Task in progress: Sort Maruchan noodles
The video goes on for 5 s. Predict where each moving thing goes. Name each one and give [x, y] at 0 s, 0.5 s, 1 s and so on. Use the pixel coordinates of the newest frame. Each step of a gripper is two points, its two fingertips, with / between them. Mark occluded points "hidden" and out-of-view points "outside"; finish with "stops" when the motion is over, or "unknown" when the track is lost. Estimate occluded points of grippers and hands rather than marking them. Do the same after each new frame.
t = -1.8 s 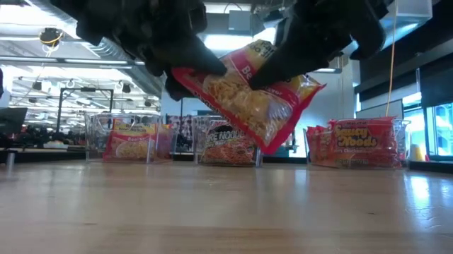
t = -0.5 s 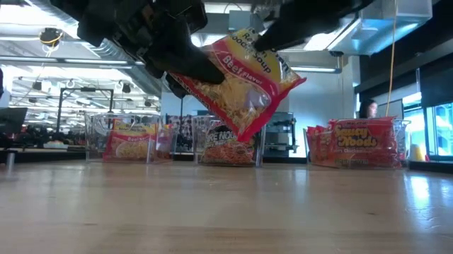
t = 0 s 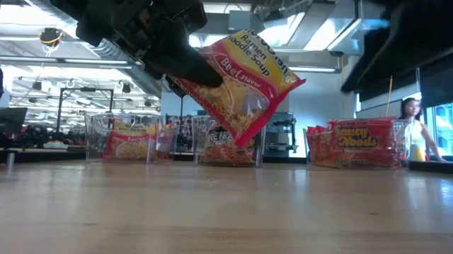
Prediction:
red and yellow Maruchan beef ramen packet: [239, 85] [226, 40] [222, 29] [220, 22] [219, 17] [218, 17] [215, 20] [218, 13] [243, 5] [258, 32] [268, 66]
robot's left gripper: [225, 95]/[221, 84] [223, 61]/[218, 49] [222, 47]/[216, 34] [221, 42]/[215, 28] [220, 31]/[213, 17] [222, 34]/[215, 18] [214, 44]/[209, 30] [213, 43]/[208, 29] [207, 57]/[200, 45] [200, 26]/[192, 9] [202, 20]/[194, 4]
robot's right gripper: [356, 83]/[343, 87] [338, 87]/[328, 102] [261, 25]/[256, 48] [237, 30]/[238, 50] [222, 18]/[227, 46] [210, 19]/[213, 33] [214, 39]/[217, 50] [221, 8]/[221, 24] outside/[239, 12] [274, 46]/[269, 58] [269, 82]/[266, 89]

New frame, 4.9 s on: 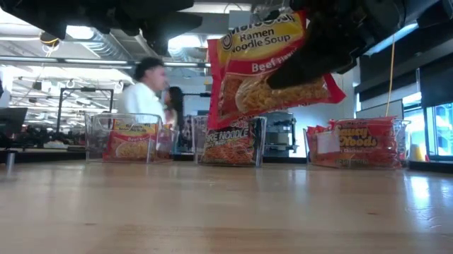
red and yellow Maruchan beef ramen packet: [268, 66] [266, 63] [265, 60] [265, 60] [265, 60] [265, 62] [238, 67] [169, 57] [140, 58] [138, 96] [132, 115]
robot's left gripper: [202, 20]/[194, 3] [201, 43]/[192, 20] [206, 13]/outside [244, 40]/[239, 14] [260, 71]/[257, 53] [257, 90]/[254, 82] [237, 96]/[233, 93] [168, 69]/[164, 67] [135, 65]/[134, 66] [132, 105]/[132, 106] [125, 131]/[125, 132]
robot's right gripper: [270, 83]/[267, 89] [267, 78]/[264, 85] [265, 75]/[262, 82] [265, 75]/[262, 83] [265, 75]/[262, 83] [265, 75]/[262, 83] [269, 63]/[263, 76] [305, 21]/[290, 41] [300, 47]/[287, 61] [295, 53]/[283, 66] [294, 52]/[282, 65]

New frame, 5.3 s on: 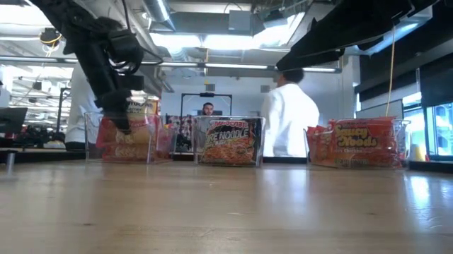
red and yellow Maruchan beef ramen packet: [129, 127] [127, 134] [126, 137] stops
robot's left gripper: [126, 133]/[128, 134] [124, 133]/[127, 134] [123, 122]/[125, 124] [140, 105]/[146, 103] [175, 49]/[174, 48] [158, 57]/[158, 57] [133, 51]/[133, 51] [123, 55]/[123, 55] [110, 53]/[110, 53] [110, 54]/[110, 54] [111, 43]/[111, 43]
robot's right gripper: [294, 52]/[282, 65] [294, 52]/[282, 65] [294, 52]/[283, 65] [279, 30]/[272, 52] [293, 7]/[289, 17] [311, 27]/[310, 28] [333, 39]/[333, 40] [347, 50]/[347, 51] [358, 59]/[357, 60] [362, 72]/[361, 72] [374, 53]/[373, 54]

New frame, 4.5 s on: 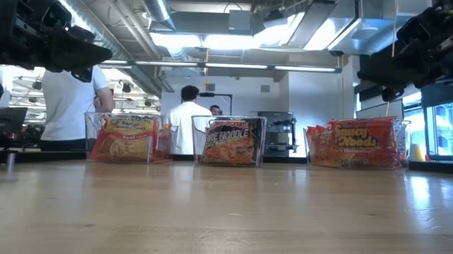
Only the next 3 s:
robot's left gripper: [110, 54]/[110, 54] [111, 43]/[111, 43] stops
robot's right gripper: [362, 72]/[361, 72] [374, 53]/[373, 54] [379, 49]/[377, 50] stops

